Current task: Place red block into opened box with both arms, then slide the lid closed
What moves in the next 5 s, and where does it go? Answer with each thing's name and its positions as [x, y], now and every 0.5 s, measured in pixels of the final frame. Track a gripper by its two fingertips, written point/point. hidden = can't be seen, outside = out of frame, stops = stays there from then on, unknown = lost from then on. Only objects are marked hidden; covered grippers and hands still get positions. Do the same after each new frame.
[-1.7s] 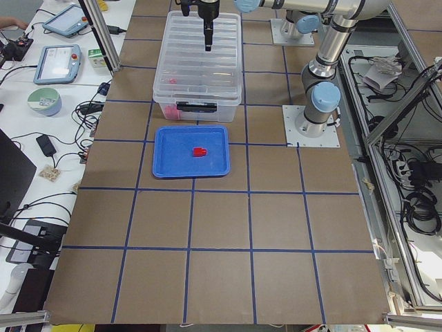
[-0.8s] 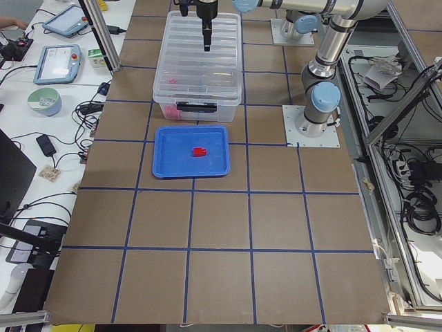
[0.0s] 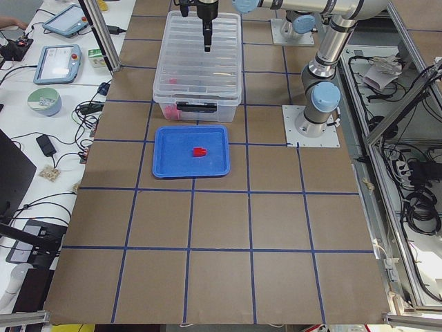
red block: [200, 151] [200, 151] [200, 151] [200, 151] [200, 151] [200, 151] [200, 151] [200, 151] [200, 151] [200, 151] [195, 141]
clear plastic box lid: [200, 55] [201, 52] [201, 49] [201, 46] [202, 38] [203, 29] stops
robot's left gripper: [207, 52]/[207, 38] [207, 52]/[207, 38] [208, 52]/[207, 38] [207, 52]/[206, 38] [206, 54]/[205, 40] [205, 59]/[204, 44] [201, 81]/[200, 64] [196, 125]/[194, 106] [197, 154]/[195, 136] [200, 162]/[196, 146] [201, 163]/[197, 149]
robot's right gripper: [205, 9]/outside [205, 16]/[206, 6] [205, 15]/[206, 4] [205, 12]/[205, 0] [204, 6]/outside outside outside outside outside outside outside

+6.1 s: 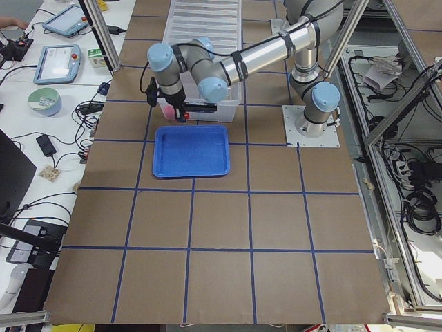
red block: [184, 116] [189, 99] [194, 85] [201, 90] hidden hidden hidden hidden hidden hidden hidden
clear plastic box lid: [203, 29] [203, 29] [203, 29] [203, 29] [203, 29] [203, 29] [203, 29] [203, 29] [202, 35] [201, 45] [200, 55]
robot's left gripper: [184, 122]/[184, 116] [186, 85]/[186, 80] [196, 91]/[196, 85] [202, 96]/[202, 90] [206, 102]/[206, 97] [209, 106]/[209, 101] [203, 104]/[202, 93] [198, 84]/[198, 70] [204, 61]/[204, 47] [207, 56]/[207, 42] [207, 56]/[207, 42]
robot's right gripper: outside outside outside outside outside outside outside outside [214, 0]/outside [212, 8]/[212, 0] [211, 15]/[210, 7]

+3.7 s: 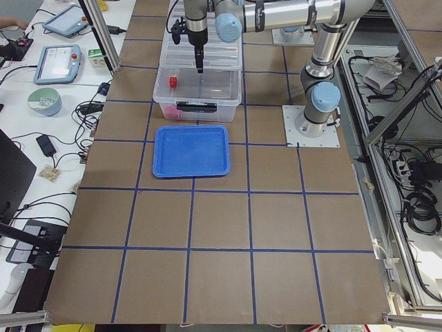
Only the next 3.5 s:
clear plastic box lid: [203, 29] [202, 39] [201, 50] [200, 55] stops
robot's left gripper: [201, 73]/[201, 59] [206, 57]/[207, 43] [207, 56]/[207, 42] [207, 56]/[207, 42] [207, 55]/[208, 41] stops
robot's right gripper: outside [213, 3]/outside [212, 12]/[211, 4] [209, 13]/[208, 5] outside outside stops

